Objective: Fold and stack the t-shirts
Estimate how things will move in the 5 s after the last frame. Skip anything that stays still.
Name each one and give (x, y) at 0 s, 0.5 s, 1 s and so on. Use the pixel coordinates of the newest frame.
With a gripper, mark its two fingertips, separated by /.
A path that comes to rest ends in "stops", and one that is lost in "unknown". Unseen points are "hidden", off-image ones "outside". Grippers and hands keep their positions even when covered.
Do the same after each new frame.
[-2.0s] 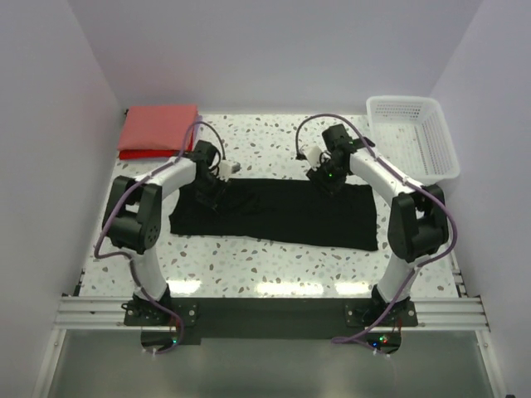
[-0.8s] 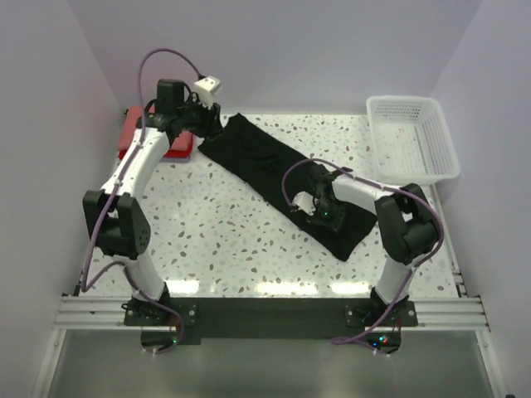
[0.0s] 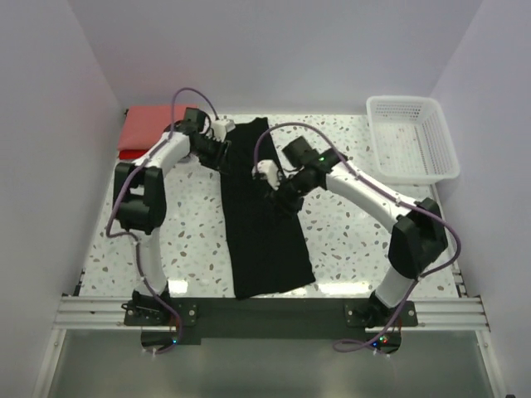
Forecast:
black t-shirt: (263, 211) (269, 204) (268, 200) (267, 197) (267, 197) (267, 197) (267, 197) (267, 197) (267, 197) (266, 185) (265, 175)
robot's left gripper: (224, 170)/(231, 172) (255, 157)/(262, 160) (238, 130)/(256, 140) (220, 130)/(232, 161) (234, 249)/(227, 271) (236, 261)/(230, 274) (235, 262)/(229, 274) (233, 266)/(226, 278) (229, 273)/(229, 273) (229, 234)/(229, 234) (234, 195)/(234, 195)
robot's right gripper: (275, 224)/(278, 217) (314, 198)/(320, 193) (309, 181)/(323, 166) (286, 170)/(298, 143) (294, 281)/(285, 261) (294, 278)/(290, 269) (298, 280)/(291, 267) (300, 280)/(295, 270) (295, 276)/(295, 276) (293, 250)/(293, 250) (288, 208)/(288, 208)

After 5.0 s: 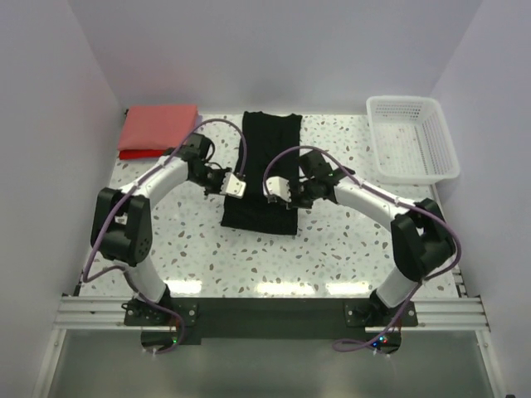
black t-shirt: (265, 174) (265, 169) (265, 164) (265, 161) (265, 159) (265, 158) (265, 160) (263, 169) (262, 176) stops
robot's left gripper: (234, 193)/(234, 193) (238, 169)/(238, 169) (236, 159)/(236, 159) (237, 151)/(237, 151) (238, 143)/(237, 154) (227, 137)/(233, 152) (235, 196)/(239, 198) (239, 214)/(242, 212) (226, 194)/(231, 202) (227, 217)/(227, 233) (230, 221)/(230, 227)
robot's right gripper: (288, 205)/(288, 205) (285, 181)/(285, 181) (287, 175)/(287, 175) (286, 165)/(286, 165) (288, 167)/(289, 160) (281, 161)/(287, 151) (272, 204)/(276, 202) (287, 215)/(290, 214) (296, 209)/(302, 199) (295, 230)/(296, 215) (295, 225)/(295, 222)

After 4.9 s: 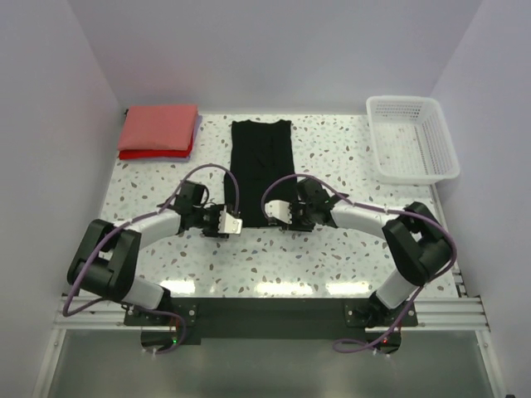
black t-shirt: (262, 176) (263, 170) (268, 174) (268, 220) (267, 214) (266, 213) (266, 230) (266, 235) stops
robot's left gripper: (230, 218)/(229, 232) (230, 201)/(230, 201) (229, 187)/(229, 187) (224, 219)/(224, 219) (241, 180)/(241, 180) (238, 196)/(238, 196) (240, 193)/(238, 203) (271, 197)/(269, 207) (268, 211)/(267, 219) (268, 215)/(268, 215) (272, 211)/(272, 211)
robot's right gripper: (295, 228)/(295, 219) (296, 213)/(296, 213) (300, 197)/(300, 197) (310, 230)/(310, 230) (306, 204)/(306, 204) (299, 205)/(299, 205) (294, 205)/(296, 196) (282, 185)/(284, 184) (282, 190)/(283, 189) (279, 192)/(281, 191) (264, 202)/(265, 201)

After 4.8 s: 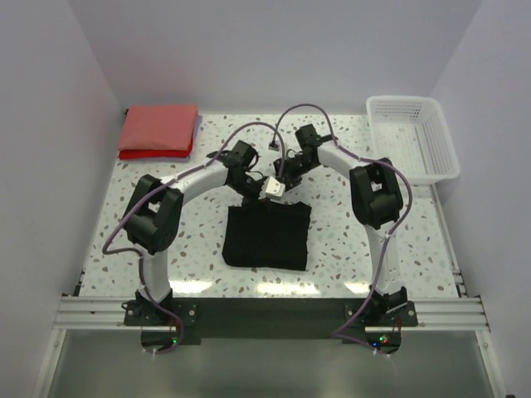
robot's left gripper: (270, 211)/(270, 211) (273, 211)/(273, 211) (273, 204)/(272, 208) (272, 207)/(270, 213) (271, 209)/(271, 209) (276, 199)/(276, 199) (276, 196)/(276, 196) (268, 207)/(268, 207) (267, 211)/(267, 211) (268, 210)/(268, 210) (272, 200)/(272, 200)
robot's right gripper: (272, 196)/(273, 196) (261, 207)/(262, 206) (262, 209)/(263, 208) (263, 209)/(264, 209) (263, 210)/(264, 210) (263, 211)/(264, 211) (264, 208)/(265, 207) (267, 204)/(269, 203) (268, 209)/(268, 209) (267, 225)/(268, 225) (267, 226)/(268, 226)

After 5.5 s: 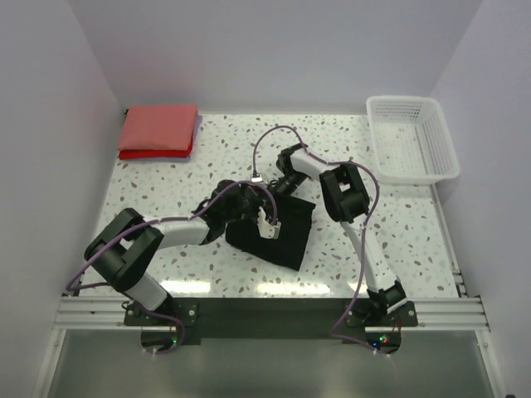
black t-shirt: (270, 230) (270, 225) (272, 220) (275, 217) (275, 216) (268, 223) (254, 237) stops
robot's left gripper: (274, 192)/(274, 192) (274, 177)/(274, 189) (266, 162)/(268, 178) (256, 145)/(260, 161) (256, 146)/(260, 158) (231, 164)/(238, 173) (223, 192)/(227, 202) (225, 205)/(226, 215) (232, 214)/(232, 221) (235, 215)/(235, 215) (240, 207)/(240, 208)
robot's right gripper: (267, 226)/(267, 226) (266, 219)/(268, 218) (272, 212)/(275, 205) (281, 200)/(285, 191) (299, 191)/(301, 188) (279, 201)/(280, 198) (263, 208)/(265, 205) (283, 193)/(285, 191) (288, 206)/(290, 206) (287, 213)/(290, 213) (288, 214)/(290, 213)

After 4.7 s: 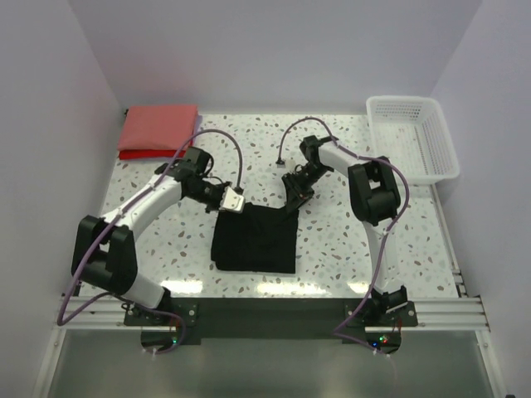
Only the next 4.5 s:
black t-shirt: (256, 238) (255, 235) (256, 234) (256, 234) (256, 234) (256, 234) (257, 233) (263, 230) (262, 216) (260, 207)
robot's left gripper: (239, 210)/(239, 211) (244, 201)/(244, 202) (249, 205)/(249, 206) (249, 208)/(249, 209) (249, 209)/(249, 209) (249, 209)/(249, 209) (249, 208)/(249, 209) (250, 207)/(250, 207) (250, 185)/(250, 186) (245, 182)/(245, 183)
robot's right gripper: (287, 213)/(290, 213) (288, 214)/(290, 213) (292, 212)/(297, 209) (295, 207)/(299, 201) (288, 204)/(292, 199) (287, 209)/(290, 206) (290, 209)/(290, 209) (301, 207)/(301, 207) (301, 197)/(301, 197) (297, 185)/(297, 185)

